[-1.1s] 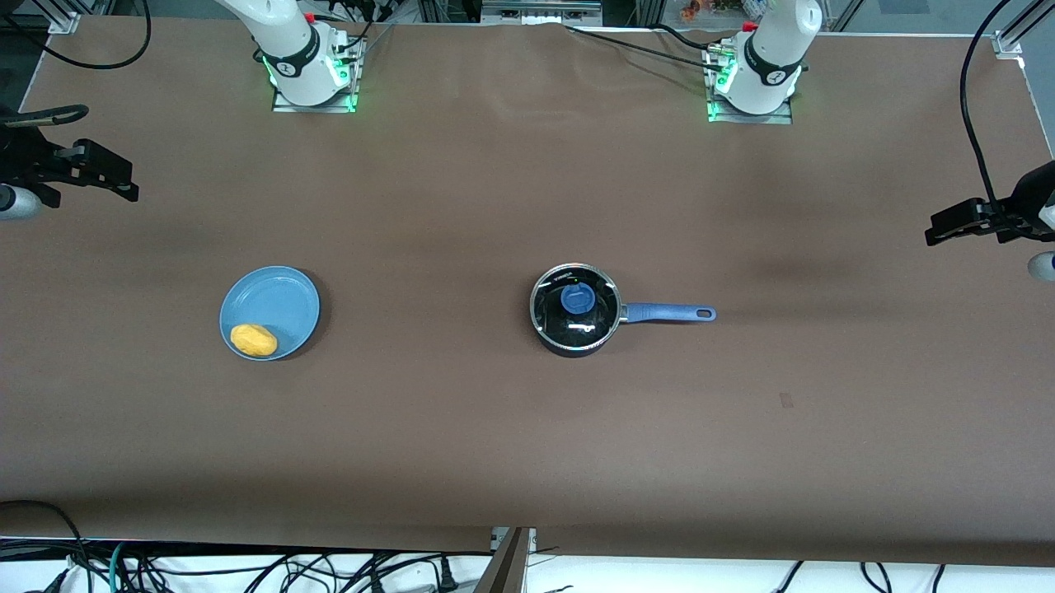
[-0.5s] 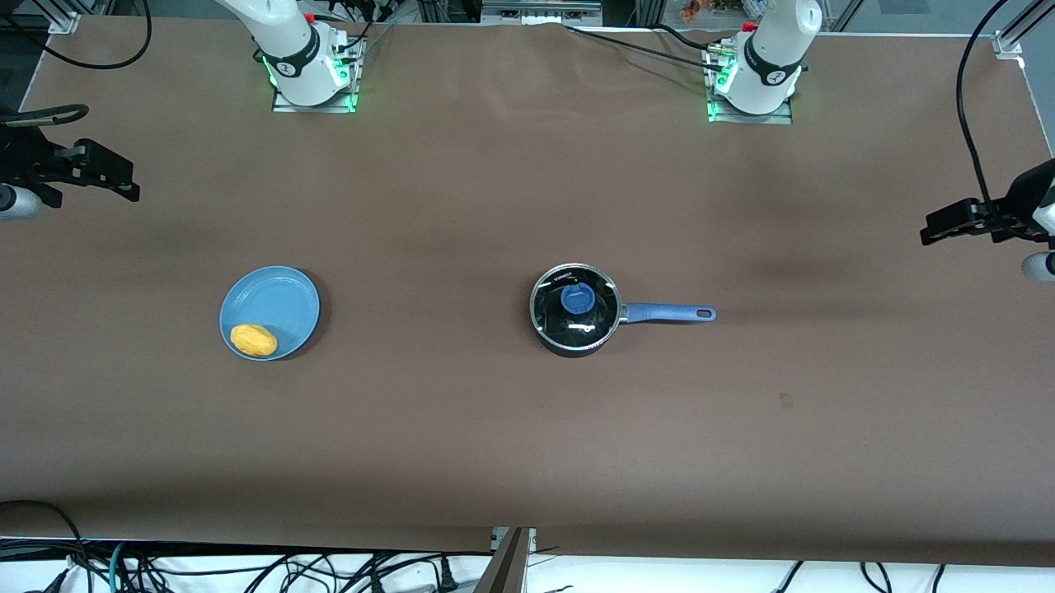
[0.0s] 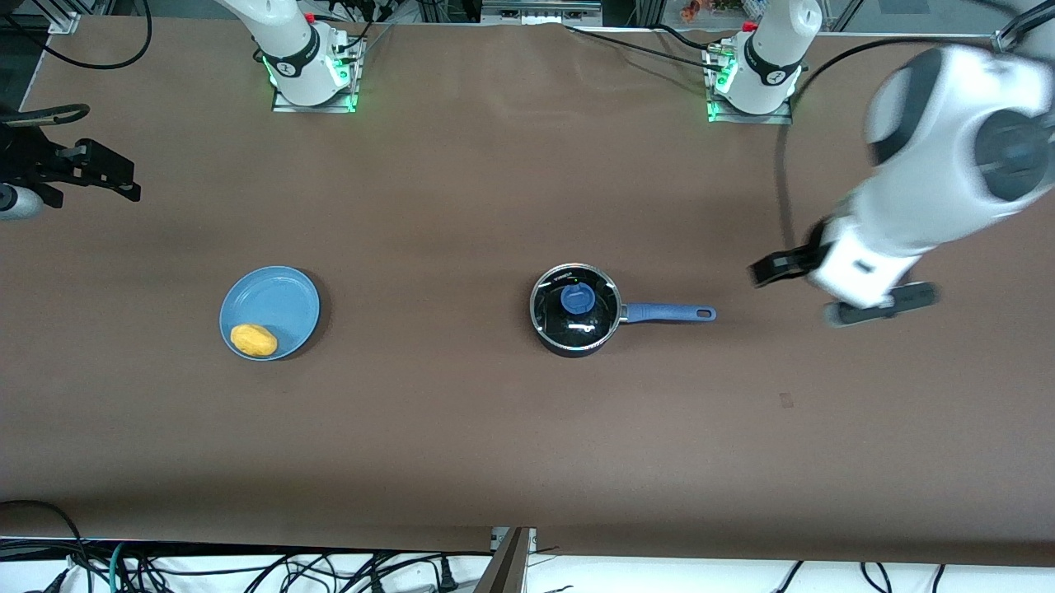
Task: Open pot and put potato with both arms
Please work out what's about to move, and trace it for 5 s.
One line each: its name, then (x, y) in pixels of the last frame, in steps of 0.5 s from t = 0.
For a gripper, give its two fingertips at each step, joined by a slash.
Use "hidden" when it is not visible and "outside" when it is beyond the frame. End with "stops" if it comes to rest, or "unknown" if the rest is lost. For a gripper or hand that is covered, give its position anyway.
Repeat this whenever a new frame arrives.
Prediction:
glass lid with blue knob: (575, 306) (575, 306) (575, 306) (575, 306) (575, 306) (575, 306) (575, 306) (576, 307) (604, 311) (749, 338) (858, 342)
robot's left gripper: (762, 280)/(819, 267) (628, 312)/(677, 298) (579, 300)/(626, 291) (556, 298)/(602, 291) (549, 300)/(596, 294) (553, 300)/(599, 296) (558, 300)/(594, 297) (560, 300)/(593, 297) (579, 302)/(612, 301) (726, 335)/(762, 334) (858, 336)/(893, 337)
robot's right gripper: (64, 200)/(135, 195) (64, 200)/(135, 195) (65, 200)/(136, 195) (65, 200)/(135, 195) (93, 210)/(158, 205) (113, 224)/(170, 205) (132, 262)/(177, 232) (218, 298)/(255, 268) (236, 329)/(268, 295) (231, 343)/(259, 306) (245, 357)/(269, 320)

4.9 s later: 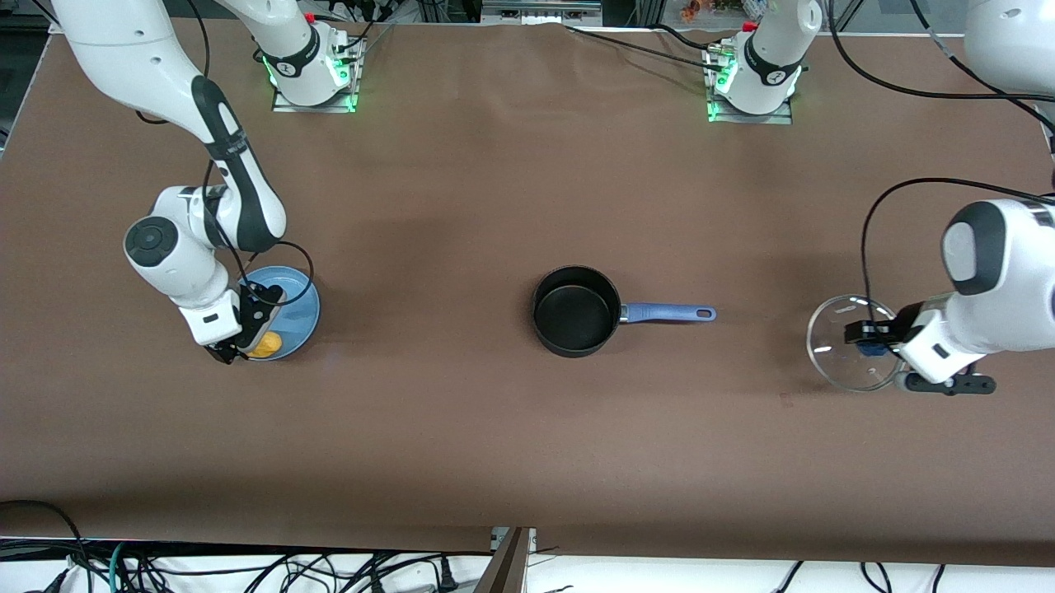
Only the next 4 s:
glass lid with blue knob: (855, 343) (872, 338) (870, 326) stops
yellow potato: (259, 343) (259, 342) (266, 340) (354, 309) (471, 291) (565, 281) (570, 301) (576, 321) (577, 324)
robot's left gripper: (849, 338)/(884, 339) (864, 334)/(896, 336) (868, 320)/(899, 324) (879, 319)/(925, 325) (899, 288)/(958, 290) (920, 248)/(984, 245) (907, 237)/(971, 232) stops
robot's right gripper: (243, 356)/(267, 319) (251, 358)/(266, 334) (251, 351)/(271, 328) (339, 309)/(368, 297) (512, 266)/(541, 267) (550, 270)/(587, 276) (513, 281)/(560, 291) (356, 315)/(413, 323) (214, 226)/(274, 231)

